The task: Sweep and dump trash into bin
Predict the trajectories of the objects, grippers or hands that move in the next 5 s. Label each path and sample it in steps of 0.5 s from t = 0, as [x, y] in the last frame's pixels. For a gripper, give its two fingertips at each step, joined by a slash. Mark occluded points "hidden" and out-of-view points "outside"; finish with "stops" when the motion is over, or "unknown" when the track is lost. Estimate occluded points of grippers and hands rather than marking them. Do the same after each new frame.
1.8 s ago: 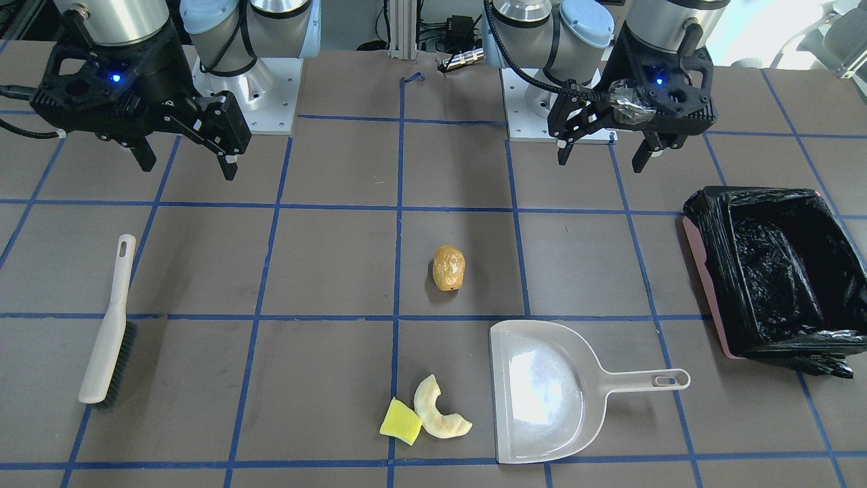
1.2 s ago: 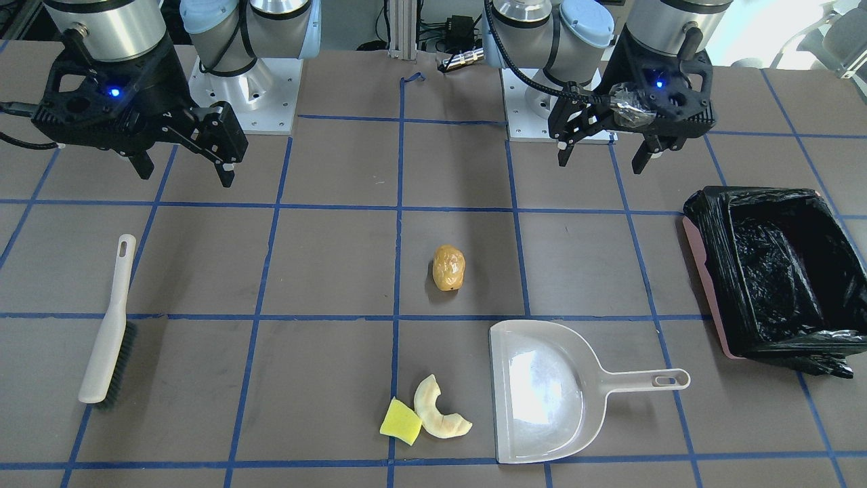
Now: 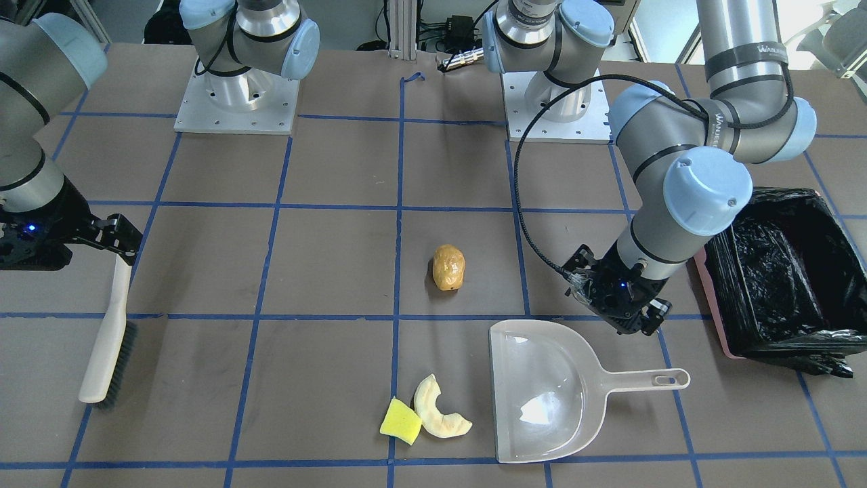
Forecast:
white hand brush: [110, 331] [110, 331] [110, 331] [110, 332] [110, 333] [112, 335] [158, 348] [204, 361] [255, 372] [311, 383] [367, 394]
robot's left gripper: [615, 327]/[568, 293] [640, 376]/[614, 324] [635, 399]/[622, 346] [638, 404]/[624, 351] [643, 407]/[628, 354] [637, 393]/[630, 370] [635, 391]/[630, 373] [638, 393]/[633, 374] [636, 394]/[631, 375] stops
robot's right gripper: [131, 261]/[70, 259] [131, 279]/[75, 278] [146, 268]/[95, 270] [140, 271]/[104, 273] [134, 274]/[112, 275] [129, 277]/[113, 277] [119, 292]/[101, 292] [203, 295]/[185, 295] [290, 295]/[273, 294] [341, 317]/[324, 317] [384, 327]/[369, 327]

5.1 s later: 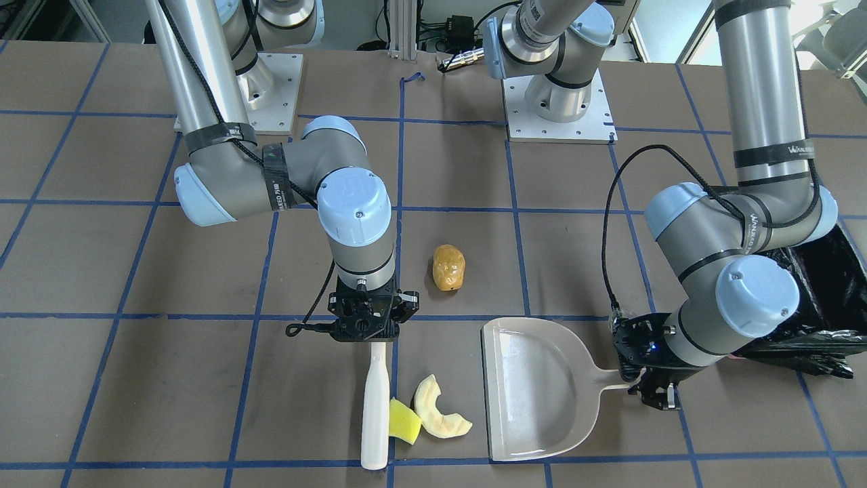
white hand brush: [377, 396] [404, 386] [432, 376] [458, 365] [479, 351] [489, 338] [492, 325] [494, 312] [508, 306] [523, 300] [517, 313]
yellow sponge piece: [402, 422] [429, 418] [455, 414] [478, 410] [489, 407] [496, 398] [502, 385] [507, 372] [520, 362] [534, 353] [533, 357]
pale curved peel: [438, 412] [456, 400] [475, 388] [494, 379] [515, 376] [525, 373] [528, 369] [532, 365] stops
robot's right gripper: [387, 328]/[372, 328] [414, 323]/[399, 322] [444, 310]/[429, 309] [475, 302]/[461, 300] [503, 290]/[489, 288] [518, 276]/[504, 274] [526, 262]/[511, 260] [520, 254]/[505, 252] [530, 241]/[515, 239] [548, 233]/[533, 231] [535, 258]/[520, 258]

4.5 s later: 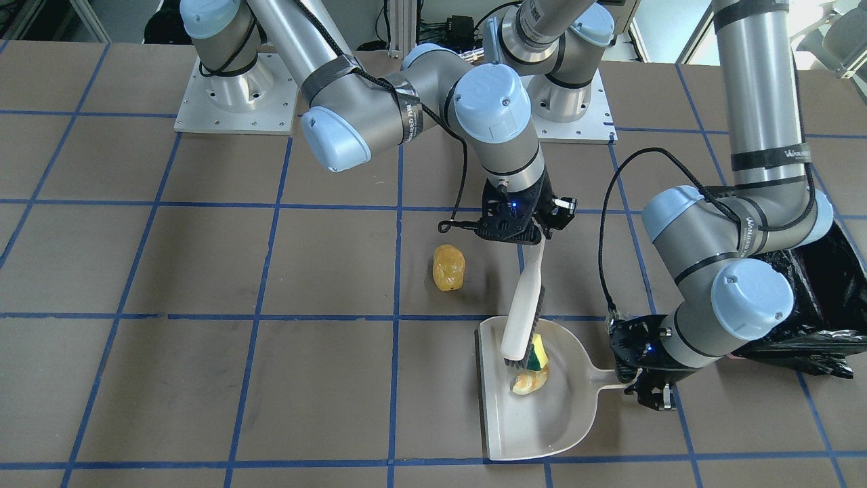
white hand brush: [524, 300] [516, 314] [508, 328] [468, 311] [410, 271] [414, 261] [418, 251] [433, 255] [447, 258] [462, 262] [478, 264]
white dustpan: [549, 386] [548, 386] [548, 385] [557, 363] [571, 323] [556, 289] [541, 255] [539, 260] [538, 266] [536, 272] [536, 274]
orange-brown potato: [448, 267] [448, 267] [448, 267] [448, 267] [448, 267] [448, 267] [448, 267] [462, 267] [477, 266] [492, 268] [505, 282]
yellow sponge piece: [535, 352] [532, 358] [530, 363] [536, 346] [545, 308] [533, 277] [521, 246] [520, 250] [520, 256] [523, 263] [534, 270]
pale curved peel: [532, 370] [537, 369] [541, 368] [554, 347] [568, 310] [556, 278] [544, 246] [541, 251] [539, 258] [539, 265] [546, 267]
robot's left gripper: [625, 392]/[621, 373] [625, 392]/[621, 373] [624, 391]/[620, 373] [628, 384]/[625, 366] [652, 333]/[650, 315] [624, 267]/[623, 251] [613, 262]/[611, 247] [609, 274]/[607, 259] stops
robot's right gripper: [548, 234]/[533, 232] [534, 260]/[519, 260] [524, 272]/[508, 272] [482, 252]/[467, 250] [421, 202]/[406, 200] [413, 188]/[399, 186] [432, 196]/[419, 194] [444, 205]/[431, 204] [460, 213]/[447, 212] [478, 210]/[465, 209] [497, 211]/[484, 210]

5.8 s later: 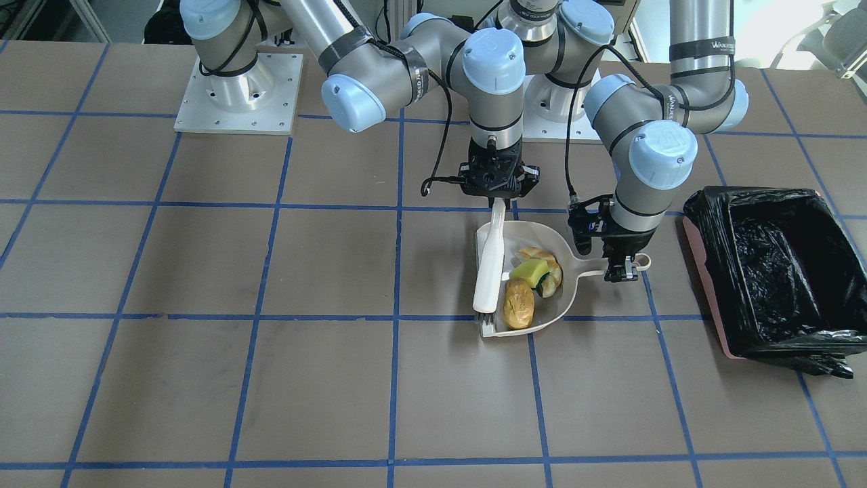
white hand brush: [489, 263] [375, 293] [261, 323] [180, 346] [128, 361] [79, 375] [85, 368] [95, 366] [98, 364] stops
white dustpan: [535, 275] [573, 284] [611, 294] [670, 289] [748, 271] [823, 253] [847, 250] [847, 241] [851, 286] [854, 331] [807, 380]
orange-brown potato: [519, 304] [563, 314] [607, 324] [674, 319] [759, 299] [841, 281] [846, 279] [775, 289] [768, 300] [761, 310] [756, 317]
yellow sponge piece: [532, 275] [569, 281] [606, 287] [666, 281] [749, 263] [829, 247] [852, 248] [820, 253] [803, 269] [787, 285] [776, 296]
pale curved peel: [546, 270] [582, 275] [618, 280] [677, 272] [755, 252] [832, 233] [855, 227] [835, 229] [796, 230] [757, 231] [733, 232]
robot's left gripper: [606, 279]/[603, 265] [619, 287]/[614, 272] [682, 290]/[673, 274] [762, 273]/[750, 256] [861, 240]/[848, 224] outside outside outside outside outside outside
robot's right gripper: [507, 205]/[494, 204] [467, 214]/[452, 213] [314, 252]/[297, 250] [154, 285]/[136, 283] [99, 310]/[81, 310] [106, 310]/[89, 310] [113, 306]/[96, 305] [121, 306]/[105, 306] [126, 303]/[109, 303] [132, 298]/[100, 298] [122, 292]/[63, 291]

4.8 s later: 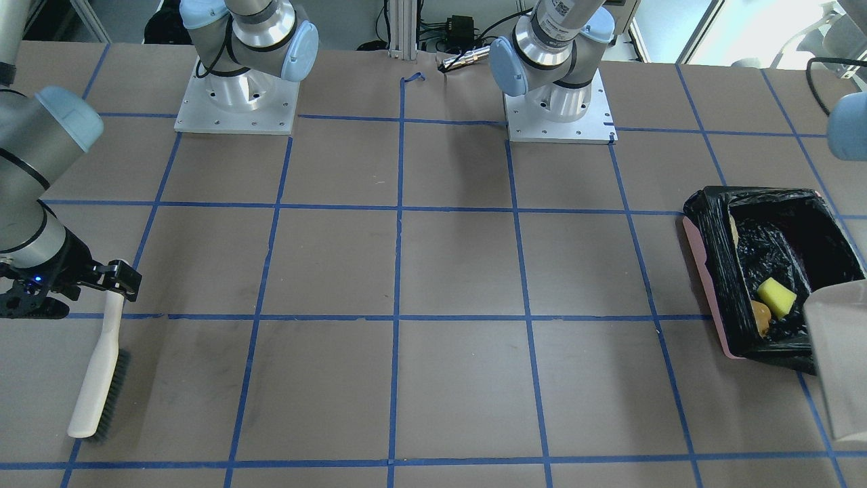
white dustpan: [856, 359] [722, 416] [620, 420] [568, 414] [557, 405] [547, 396] stops
robot's left gripper: outside [866, 422]/[848, 400] [692, 449]/[682, 428] [644, 419]/[639, 399] [629, 409]/[626, 390] [630, 415]/[621, 371] [628, 345]/[604, 287] [633, 231]/[591, 185] [669, 200]/[600, 185] [686, 192]/[621, 197] [685, 192]/[620, 197]
robot's right gripper: [132, 296]/[79, 295] [102, 278]/[35, 279] [159, 257]/[85, 261] [215, 217]/[141, 220] [223, 197]/[148, 196] [211, 210]/[137, 201] [205, 208]/[130, 199] [206, 215]/[132, 205] [207, 225]/[134, 215] stops

